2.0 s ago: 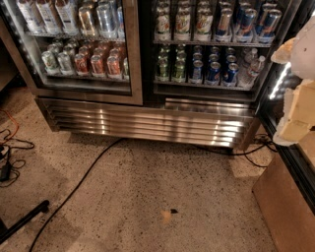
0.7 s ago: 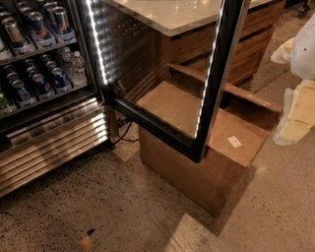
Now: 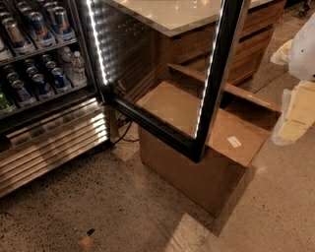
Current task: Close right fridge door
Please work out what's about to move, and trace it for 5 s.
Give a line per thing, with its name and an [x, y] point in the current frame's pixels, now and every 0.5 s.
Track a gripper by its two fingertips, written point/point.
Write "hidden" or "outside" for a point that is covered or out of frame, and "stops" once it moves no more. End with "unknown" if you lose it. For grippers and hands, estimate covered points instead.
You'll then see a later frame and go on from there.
steel-framed glass fridge door: [166, 67] [166, 67] [166, 67] [154, 72] [114, 74] [111, 79] stops
robot gripper: [272, 61]/[275, 142] [260, 79]/[264, 150] [250, 95]/[254, 157] [250, 95]/[255, 157] [251, 95]/[255, 157] [250, 97]/[254, 156] [249, 101]/[251, 154] [246, 119]/[248, 140] [245, 125]/[246, 132] [245, 125]/[247, 129] [242, 125]/[244, 129]

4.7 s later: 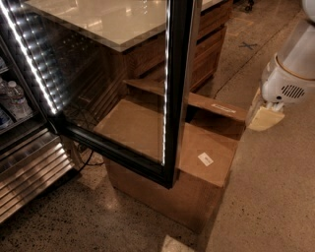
robot gripper: [246, 124]/[248, 127] [239, 126]/[241, 130] [232, 129]/[235, 133] [226, 125]/[229, 128] [223, 102]/[226, 105] [221, 99]/[224, 101] [224, 97]/[227, 100] [222, 101]/[224, 104] [220, 104]/[221, 107] [220, 104]/[222, 107] [230, 104]/[232, 107]

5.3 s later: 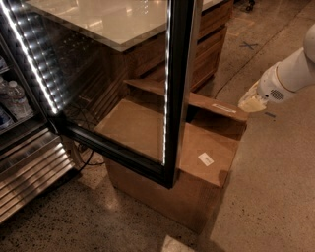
robot gripper: [239, 105]/[241, 109] [235, 104]/[238, 108] [232, 103]/[234, 108] [229, 102]/[232, 108] [227, 101]/[229, 107] [223, 101]/[225, 107] [215, 103]/[218, 109] [206, 105]/[209, 111] [197, 108]/[200, 113] [189, 110]/[191, 115] [184, 111]/[187, 117]

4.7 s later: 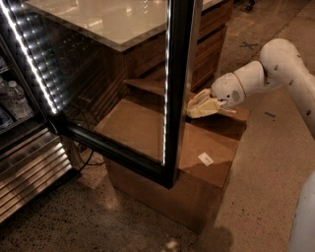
steel-framed glass fridge door: [111, 79] [108, 80] [107, 80] [107, 80] [116, 83] [126, 86] [123, 87] [154, 81] [185, 75] [208, 71] [216, 73]
robot gripper: [186, 110]/[188, 116] [183, 111]/[186, 117] [179, 113]/[183, 118] [176, 114]/[179, 119] [156, 119]/[160, 124] [138, 123]/[142, 128] stops

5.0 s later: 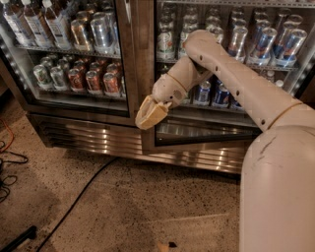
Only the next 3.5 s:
robot gripper: [136, 123]/[140, 127] [136, 122]/[139, 127] [135, 122]/[138, 127] [134, 122]/[137, 127] [131, 122]/[135, 127] [130, 122]/[137, 134] [132, 127]/[148, 162] [134, 133]/[156, 184]

